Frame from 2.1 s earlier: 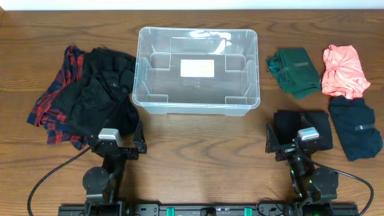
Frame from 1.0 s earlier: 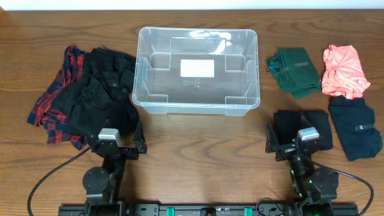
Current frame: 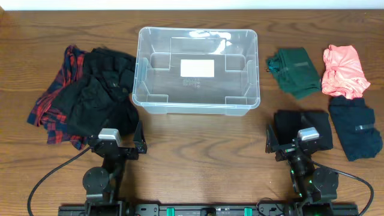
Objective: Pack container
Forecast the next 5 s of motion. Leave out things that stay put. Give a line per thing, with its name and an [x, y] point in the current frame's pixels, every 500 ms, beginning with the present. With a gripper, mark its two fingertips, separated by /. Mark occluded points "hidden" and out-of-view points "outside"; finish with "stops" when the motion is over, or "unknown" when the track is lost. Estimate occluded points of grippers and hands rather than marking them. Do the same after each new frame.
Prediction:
black buttoned garment: [100, 94] [100, 94] [100, 94] [100, 94] [100, 94] [100, 94] [100, 94] [100, 94] [101, 91] [101, 85] [95, 75]
robot's left gripper: [108, 120]/[139, 122] [108, 120]/[139, 122] [114, 124]/[144, 126] [90, 108]/[124, 103] [83, 103]/[109, 85] [88, 135]/[100, 108] [102, 155]/[110, 128] [102, 145]/[108, 121] [98, 126]/[100, 118] [102, 113]/[102, 112] [95, 90]/[95, 89]

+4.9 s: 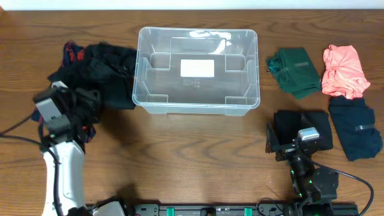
black buttoned garment: [98, 77] [82, 70] [62, 52] [101, 25] [203, 31] [229, 53] [225, 63] [202, 76] [195, 77] stops
robot's left gripper: [97, 93]/[97, 93] [71, 69]/[72, 68] [50, 43]/[51, 42] outside [184, 0]/outside [226, 28]/[227, 28] [225, 51]/[225, 51] [172, 53]/[198, 53] [143, 43]/[171, 47] [173, 61]/[183, 64] [178, 83]/[184, 84]

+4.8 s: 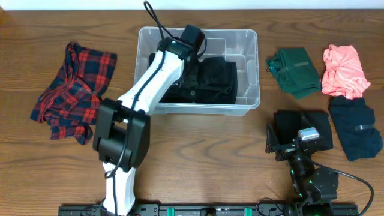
red plaid shirt: [74, 93] [74, 93] [74, 93] [74, 93] [74, 93] [74, 93] [74, 93] [74, 90] [75, 87] [75, 84] [105, 49]
robot's left gripper: [178, 79]/[184, 80] [183, 82]/[189, 83] [160, 59]/[179, 58] [98, 59]/[123, 57] [84, 72]/[106, 75] [87, 76]/[107, 82] [91, 86]/[112, 93] [82, 79]/[104, 88] [85, 88]/[87, 89] [73, 73]/[73, 73] [76, 36]/[77, 36]

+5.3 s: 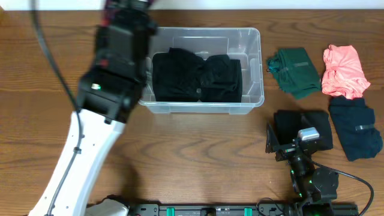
red plaid shirt: [121, 30] [182, 33] [198, 49] [202, 61] [207, 66] [211, 72] stops
robot's left gripper: [112, 22]/[113, 23] [172, 31]/[173, 31] [199, 34]/[199, 35] [205, 41]/[206, 50] [216, 40]/[224, 55] [194, 59]/[195, 59] [200, 79]/[200, 79] [196, 92]/[196, 92] [176, 83]/[177, 83] [177, 80]/[177, 81] [207, 58]/[208, 58]

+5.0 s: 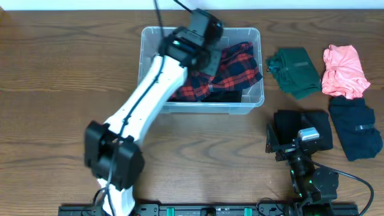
robot's left gripper: [210, 59]/[210, 59] [232, 92]/[232, 92] [228, 86]/[228, 86] [203, 56]/[204, 57] [193, 73]/[194, 73] [177, 61]/[191, 64] [79, 65]/[118, 61] [44, 76]/[83, 65] stops
robot's right gripper: [270, 124]/[301, 118] [270, 124]/[301, 118] [270, 124]/[301, 118] [270, 124]/[301, 118] [270, 124]/[301, 118] [270, 124]/[301, 118] [270, 124]/[301, 118] [270, 124]/[301, 118] [275, 119]/[308, 114] [290, 98]/[329, 94] [302, 43]/[339, 39]

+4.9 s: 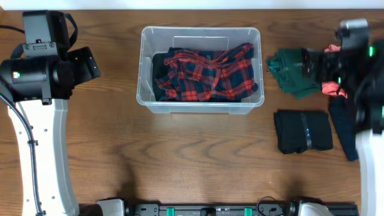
folded green garment: [295, 72] [295, 72] [295, 72] [295, 72] [293, 73] [291, 74] [301, 42] [239, 27] [187, 36] [169, 42] [170, 41]
robot's right gripper: [304, 48]/[342, 45] [313, 53]/[343, 59] [304, 67]/[326, 74] [300, 72]/[321, 78] [302, 76]/[313, 79] [305, 76]/[306, 76] [318, 43]/[320, 43] [257, 26]/[258, 25] [190, 36]/[191, 35] [184, 41]/[184, 40] [185, 42]/[185, 41]

